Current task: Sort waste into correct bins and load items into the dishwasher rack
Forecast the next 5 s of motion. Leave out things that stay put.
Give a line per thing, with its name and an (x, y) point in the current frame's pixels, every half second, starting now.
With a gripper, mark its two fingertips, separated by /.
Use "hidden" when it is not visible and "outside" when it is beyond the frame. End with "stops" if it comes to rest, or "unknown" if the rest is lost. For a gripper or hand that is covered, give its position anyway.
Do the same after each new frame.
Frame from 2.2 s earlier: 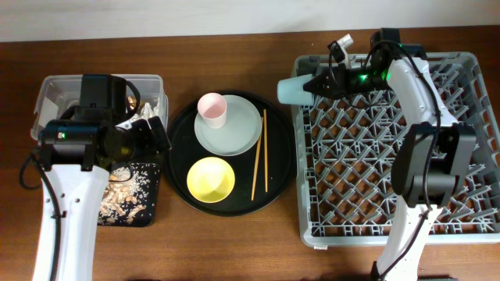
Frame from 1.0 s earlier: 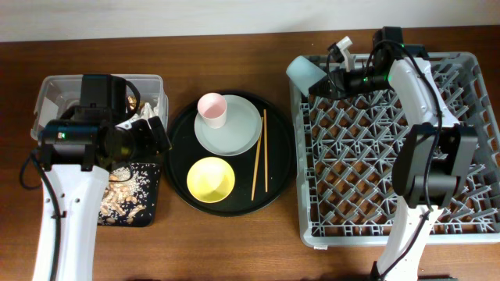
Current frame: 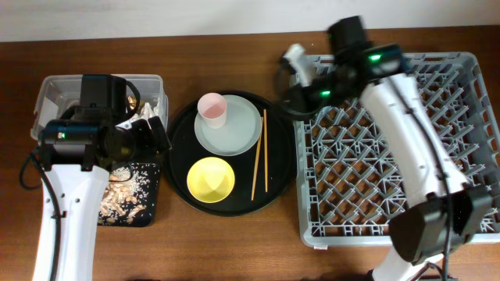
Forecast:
pink cup: (212, 110) (212, 110) hidden hidden hidden (311, 106) (304, 118) (304, 127) (307, 125) (311, 123) (319, 122)
robot's right gripper: (268, 113)/(273, 109) (206, 120)/(219, 107) (197, 119)/(202, 113) (204, 118)/(204, 117) (210, 119)/(210, 119) (289, 96)/(289, 96) (305, 114)/(305, 114) (318, 122)/(318, 122) (321, 122)/(321, 122) (315, 120)/(315, 120) (323, 139)/(324, 139)

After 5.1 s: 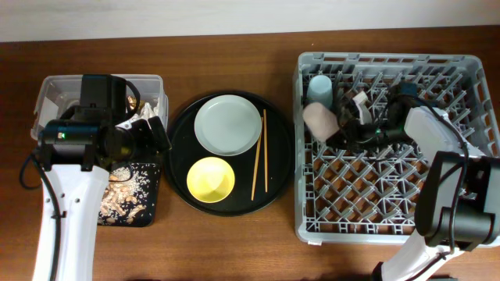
pink cup: (320, 122) (319, 133) (319, 133) hidden hidden (319, 137) stops
wooden chopstick: (266, 151) (266, 151) (266, 151) (266, 151) (266, 151) (266, 151) (266, 151) (266, 151) (266, 151) (266, 150) (275, 141)
robot's right gripper: (326, 141)/(327, 141) (336, 141)/(345, 140) (302, 156)/(310, 154) (304, 162)/(305, 162) (282, 145)/(308, 141) (256, 154)/(267, 152) (261, 167)/(270, 165) (265, 158)/(269, 157) stops

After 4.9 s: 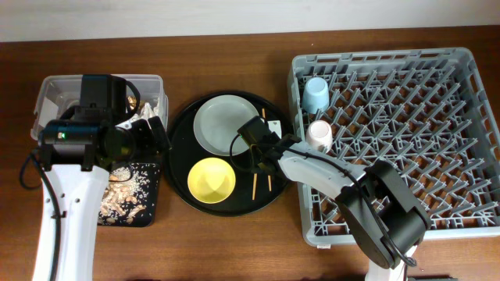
wooden chopstick: (266, 150) (307, 108) (352, 123) (345, 129) (341, 130) stops
robot's right gripper: (268, 158)/(269, 158) (314, 119)/(314, 119) (351, 132)/(356, 131) (309, 128)/(342, 127) (246, 156)/(259, 154) (257, 154)/(263, 155) (257, 155)/(265, 155) (257, 155)/(262, 156) (260, 157)/(262, 156) (271, 117)/(278, 117) (254, 154)/(262, 153)

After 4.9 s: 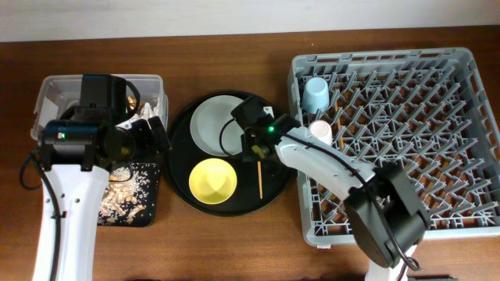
wooden chopstick: (259, 157) (261, 152) (279, 119) (355, 110) (355, 112) (347, 165) stops
robot's right gripper: (255, 150)/(263, 149) (259, 158)/(259, 158) (282, 124)/(282, 124) (357, 118)/(358, 118) (355, 121)/(356, 121) (361, 133)/(364, 132) (284, 135)/(295, 134) (230, 186)/(239, 179) (197, 207)/(203, 198) (194, 207)/(199, 201) (198, 206)/(201, 202)

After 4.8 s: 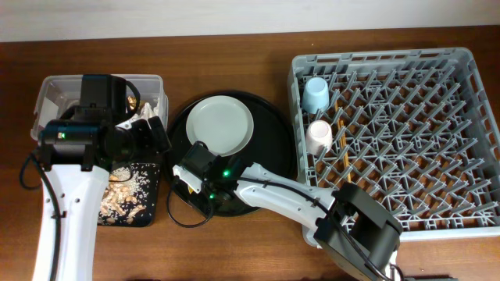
yellow bowl: (211, 181) (211, 183) (243, 159) (337, 85) (351, 73) (355, 86) (363, 100) (366, 103) (365, 103) (365, 103) hidden
pale grey plate: (220, 126) (219, 126) (213, 130) (212, 130) (212, 130) (212, 130) (212, 130) (212, 130) (212, 130) (212, 130) (288, 87)
robot's right gripper: (196, 207)/(201, 201) (206, 206)/(207, 204) (226, 185)/(226, 185) (366, 66)/(366, 66) (360, 69)/(360, 69) (365, 74)/(364, 75) (411, 75)/(405, 83) (308, 99)/(325, 98) (236, 126)/(248, 121) (238, 126)/(247, 122) (291, 75)/(291, 75)

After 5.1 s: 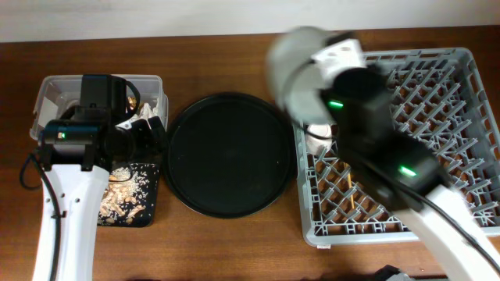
pale grey plate: (307, 76) hidden (370, 136) (370, 137) (370, 147) stops
robot's right gripper: (361, 62)/(361, 61) (404, 105)/(404, 105) (383, 103)/(383, 103) (381, 108)/(383, 106) (370, 110)/(384, 100) (293, 114)/(330, 102) (319, 107)/(365, 91) (367, 185)/(414, 176) (342, 175)/(381, 166) stops

